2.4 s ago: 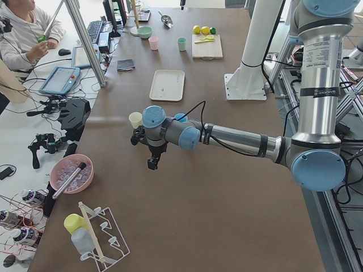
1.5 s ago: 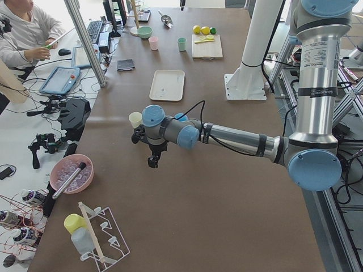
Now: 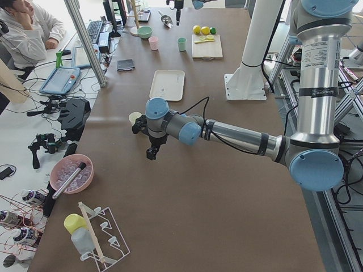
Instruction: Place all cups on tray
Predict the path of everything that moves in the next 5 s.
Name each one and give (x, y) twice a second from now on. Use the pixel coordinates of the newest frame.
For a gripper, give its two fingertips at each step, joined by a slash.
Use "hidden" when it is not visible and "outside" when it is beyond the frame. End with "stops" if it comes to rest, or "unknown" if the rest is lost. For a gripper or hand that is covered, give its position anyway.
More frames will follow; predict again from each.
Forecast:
green cup: (181, 44) (181, 44) (181, 44) (180, 45) (178, 47) (177, 55) (176, 62) hidden hidden hidden hidden
blue cup: (181, 122) (181, 122) (181, 122) (181, 122) (181, 122) (181, 122) (180, 120) (178, 108) (175, 96) (172, 85) (173, 86)
robot's left gripper: (154, 158)/(164, 144) (153, 158)/(163, 144) (153, 159)/(162, 144) (153, 156)/(160, 141) (164, 131)/(167, 117) (178, 126)/(180, 114) (180, 129)/(181, 120) (178, 116)/(178, 115) (171, 93)/(171, 93) (171, 89)/(171, 89) (171, 92)/(172, 84)
robot's right gripper: (177, 27)/(178, 23) (178, 38)/(179, 34) (181, 43)/(181, 39) (181, 45)/(182, 43) (178, 46)/(178, 45) (176, 57)/(176, 57) (176, 65)/(176, 65) (177, 69)/(177, 68) (170, 62)/(172, 58) (161, 46)/(162, 41) (157, 39)/(157, 34)

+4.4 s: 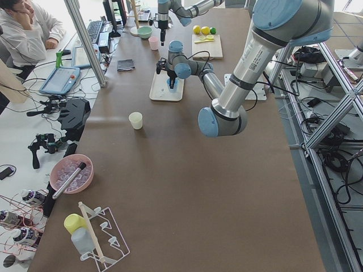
pink cup: (154, 43) (154, 43) (154, 43) (154, 43) (155, 48) (156, 55) (158, 62) (160, 66) hidden hidden hidden
pale yellow cup: (136, 121) (136, 121) (136, 121) (136, 121) (136, 121) (136, 121) (136, 120) (137, 113) (142, 106) (150, 97) (158, 88)
robot's left gripper: (171, 89)/(171, 89) (171, 92)/(172, 84) (170, 93)/(172, 83) (165, 95)/(167, 85) (144, 109)/(149, 99) (131, 124)/(136, 113) (131, 129)/(135, 119) (133, 125)/(135, 121) (142, 102)/(142, 101) (154, 89)/(154, 89) (154, 95)/(156, 89)
robot's right gripper: (162, 47)/(163, 43) (157, 39)/(158, 34) (154, 39)/(154, 34) (154, 42)/(155, 38) (155, 44)/(155, 44) (154, 53)/(154, 52) (159, 63)/(159, 63) (162, 67)/(162, 67) (161, 68)/(162, 66) (157, 63)/(160, 59) (157, 53)/(159, 49)

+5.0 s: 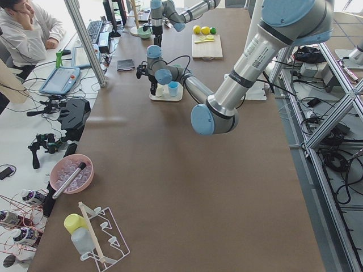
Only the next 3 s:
robot's left gripper: (154, 95)/(156, 89) (146, 113)/(151, 102) (146, 142)/(153, 129) (147, 157)/(152, 143) (145, 164)/(149, 146) (141, 174)/(149, 157) (143, 178)/(152, 161)
robot's right gripper: (157, 53)/(159, 49) (160, 40)/(162, 36) (165, 29)/(165, 25) (169, 22)/(169, 19) (172, 19)/(173, 16) stops

